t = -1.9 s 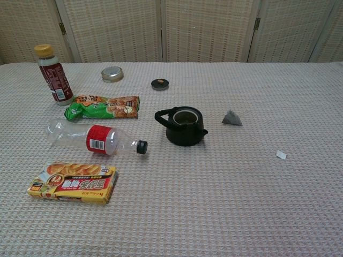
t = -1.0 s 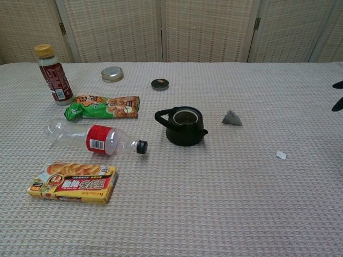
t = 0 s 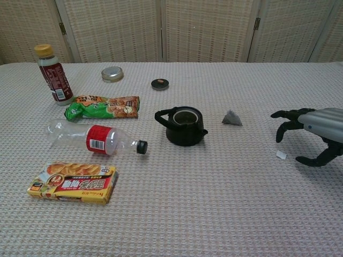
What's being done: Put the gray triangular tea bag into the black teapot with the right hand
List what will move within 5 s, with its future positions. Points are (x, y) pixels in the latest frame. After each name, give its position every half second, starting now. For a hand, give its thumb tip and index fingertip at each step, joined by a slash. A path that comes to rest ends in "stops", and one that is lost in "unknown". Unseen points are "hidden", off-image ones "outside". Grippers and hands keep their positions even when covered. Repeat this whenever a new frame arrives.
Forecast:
gray triangular tea bag: (232, 119) (232, 119) (232, 119) (232, 119) (233, 119) (233, 120) (243, 126) (240, 107) (236, 101) (222, 107) (198, 106)
right robot hand: (297, 158)/(278, 141) (289, 160)/(272, 145) (286, 160)/(272, 147) (283, 160)/(275, 150) (282, 159)/(281, 152) (282, 148)/(287, 143) (281, 111)/(287, 107) (270, 60)/(278, 55) (247, 40)/(254, 35) (222, 44)/(228, 40) (199, 51)/(205, 46)

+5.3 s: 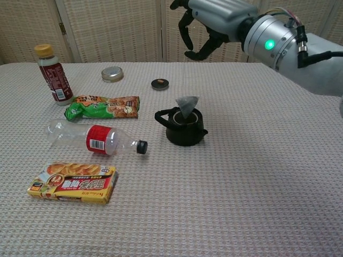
gray triangular tea bag: (187, 105) (185, 115) (185, 117) (185, 117) (185, 117) (185, 117) (185, 117) (185, 118) (185, 119) (185, 121) (184, 123)
right robot hand: (186, 54)/(191, 49) (180, 69)/(185, 64) (185, 80)/(189, 75) (203, 93)/(202, 85) (227, 110)/(218, 97) (244, 92)/(218, 66) (235, 81)/(212, 75) (220, 95)/(204, 99) (206, 112)/(192, 116) (200, 120)/(185, 121) (204, 110)/(183, 107)

